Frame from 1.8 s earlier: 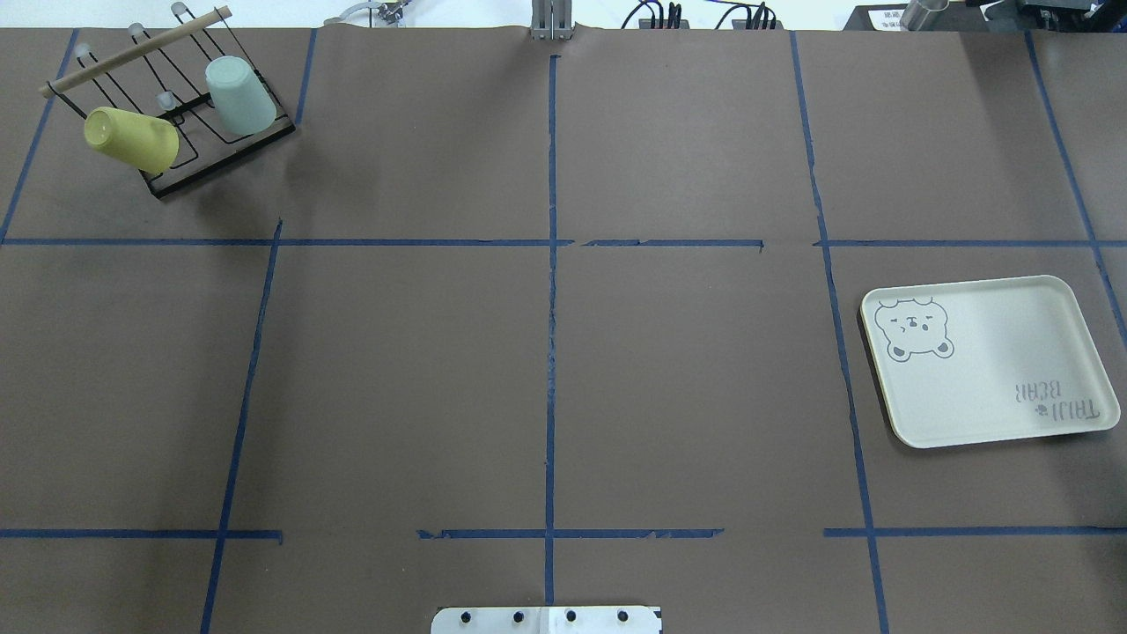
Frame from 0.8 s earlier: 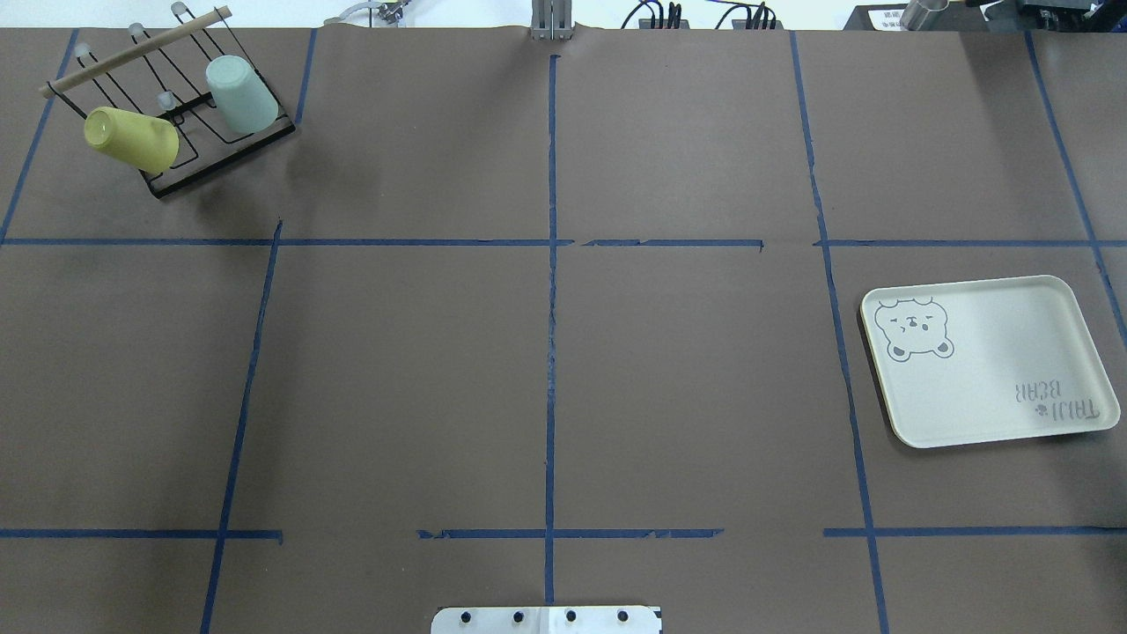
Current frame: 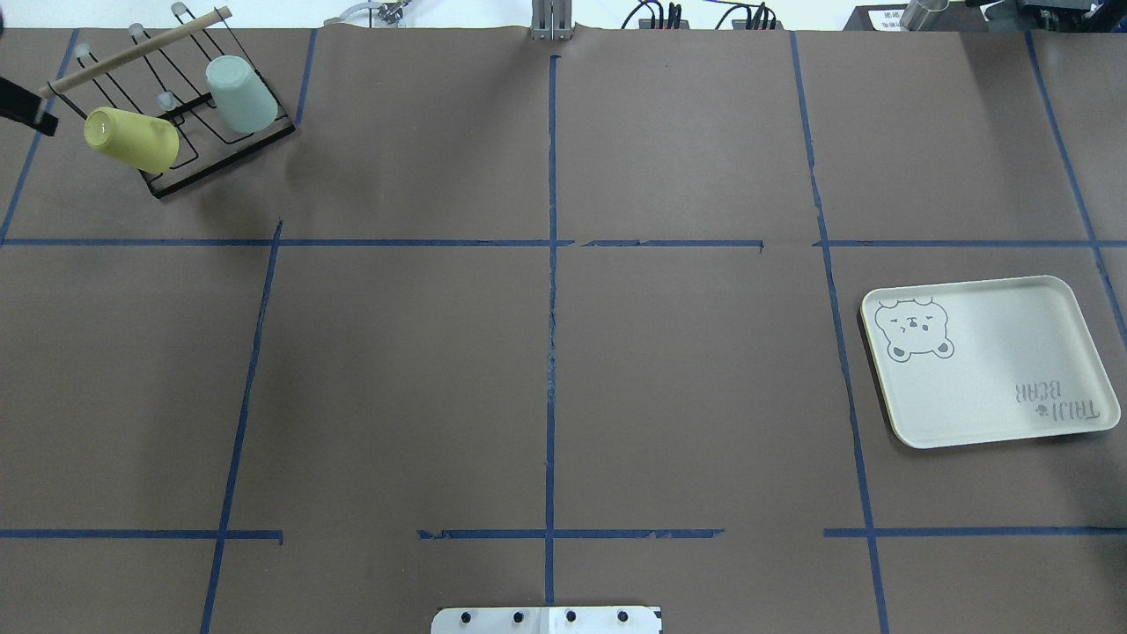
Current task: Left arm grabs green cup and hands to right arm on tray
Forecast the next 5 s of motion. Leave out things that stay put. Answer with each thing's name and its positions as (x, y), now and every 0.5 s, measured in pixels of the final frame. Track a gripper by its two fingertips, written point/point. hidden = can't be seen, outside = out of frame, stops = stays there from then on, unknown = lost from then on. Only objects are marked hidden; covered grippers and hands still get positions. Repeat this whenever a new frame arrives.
pale green cup: (239, 95) (239, 95) (239, 95) (239, 95) (239, 95) (239, 95) (238, 95) (228, 85) (216, 72) (275, 120) (390, 197)
robot's left gripper: outside/(49, 132) (133, 97)/(205, 107) (186, 75)/(254, 81) (201, 68)/(267, 73) (207, 76)/(272, 82) (207, 79)/(272, 85) (218, 81)/(264, 85) (197, 46)/(247, 49) (150, 12)/(207, 13) (243, 107)/(290, 94) (366, 195)/(401, 168)
robot's right gripper: outside outside outside outside outside outside outside outside outside outside (1022, 223)/(1067, 239)

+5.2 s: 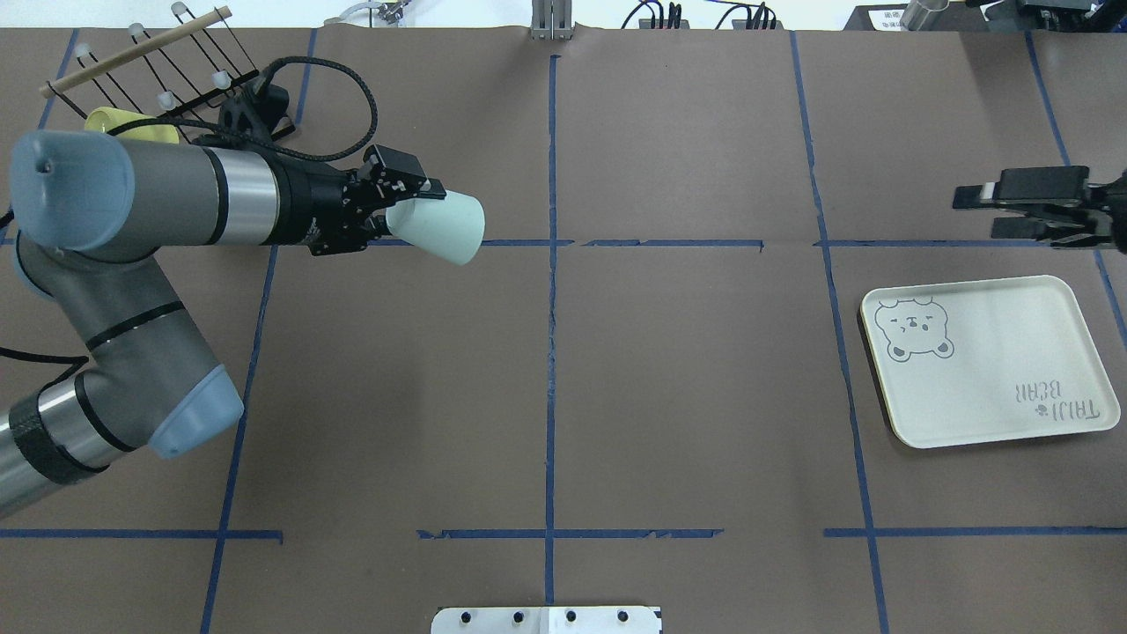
pale green cup: (437, 225) (476, 265) (516, 305) (544, 321) (548, 324) (553, 333) (558, 342) (560, 345) (561, 344) (563, 341) (568, 332)
robot's left gripper: (406, 221)/(437, 190) (471, 285)/(493, 248) (506, 329)/(523, 291) (525, 325)/(536, 278) (529, 328)/(540, 280) (533, 339)/(545, 292) (540, 347)/(553, 300) (541, 348)/(554, 301) (543, 348)/(555, 301) (544, 346)/(556, 299) (527, 343)/(543, 276)
robot's right gripper: (957, 204)/(994, 230) (849, 214)/(858, 253) (741, 284)/(733, 313) (637, 327)/(628, 356) (613, 321)/(604, 352) (609, 301)/(600, 336) (585, 290)/(582, 326) (573, 288)/(573, 318) (563, 299)/(564, 313) (559, 311)/(560, 315) (560, 314)/(560, 316)

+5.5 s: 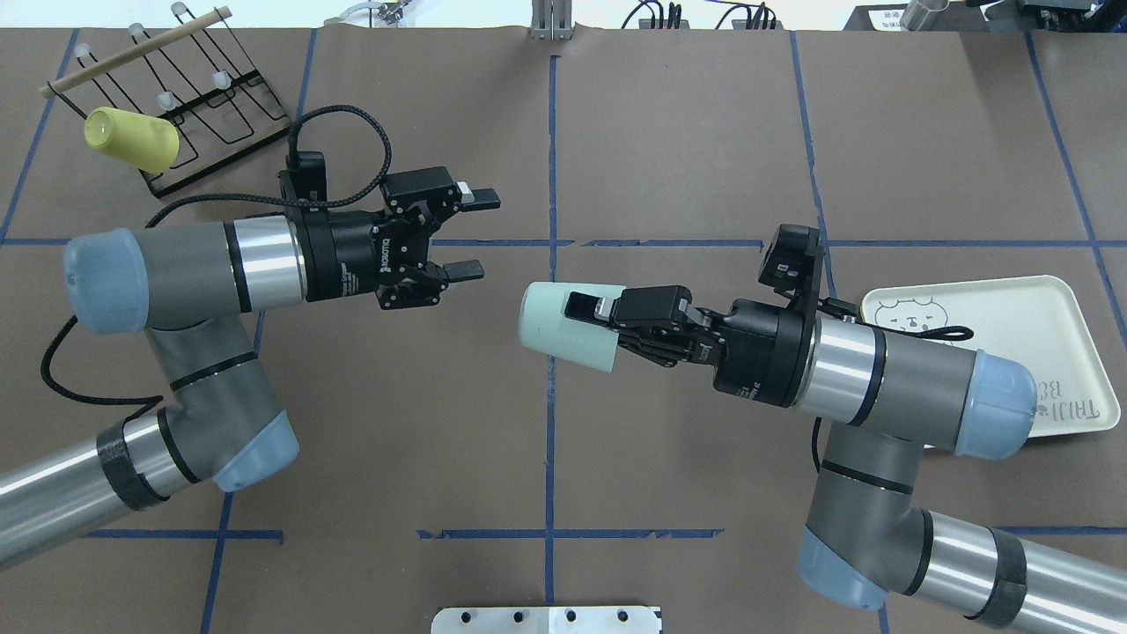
pale green cup: (572, 324) (644, 300) (783, 278) (922, 257) (994, 251) (1051, 270) (1044, 282) (1009, 319) (998, 331) stops
robot's left gripper: (487, 270)/(500, 205) (392, 220)/(430, 177) (228, 196)/(287, 182) (27, 215)/(101, 235) outside outside outside outside outside stops
robot's right gripper: (566, 304)/(567, 306) (609, 270)/(611, 271) (727, 256)/(730, 257) (886, 263)/(889, 262) (984, 271)/(987, 269) (1016, 282)/(1019, 282) (1000, 296)/(1003, 295) (975, 330)/(979, 329) (957, 339)/(988, 332) (1000, 310)/(1065, 296) outside

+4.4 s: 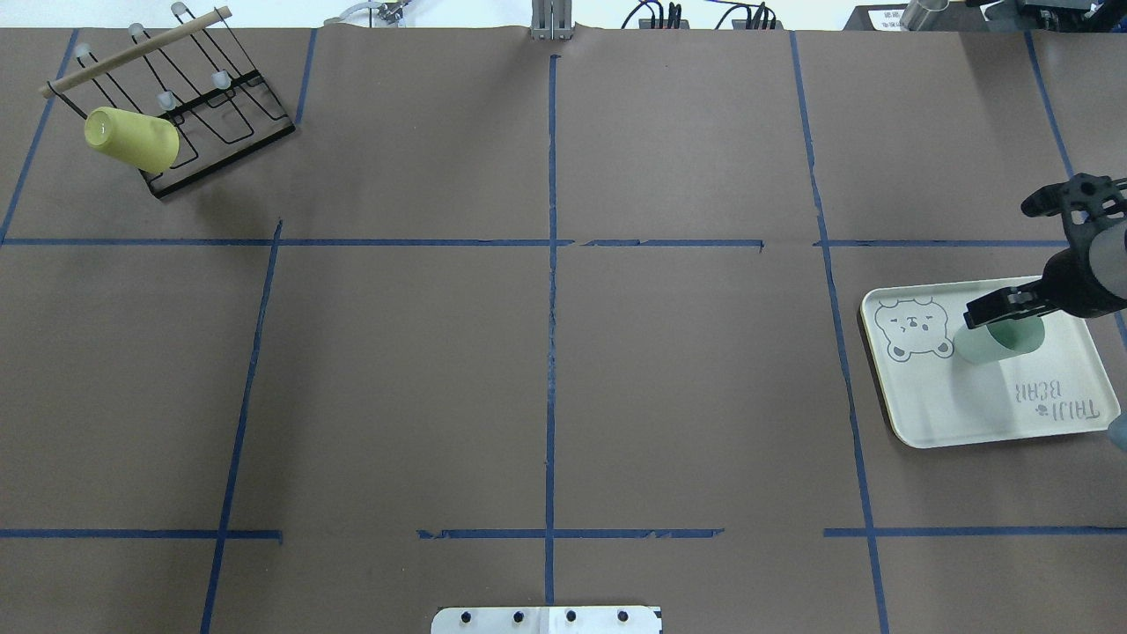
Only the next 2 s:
robot's right gripper: (968, 323)/(1030, 311) (1125, 289)/outside outside outside outside

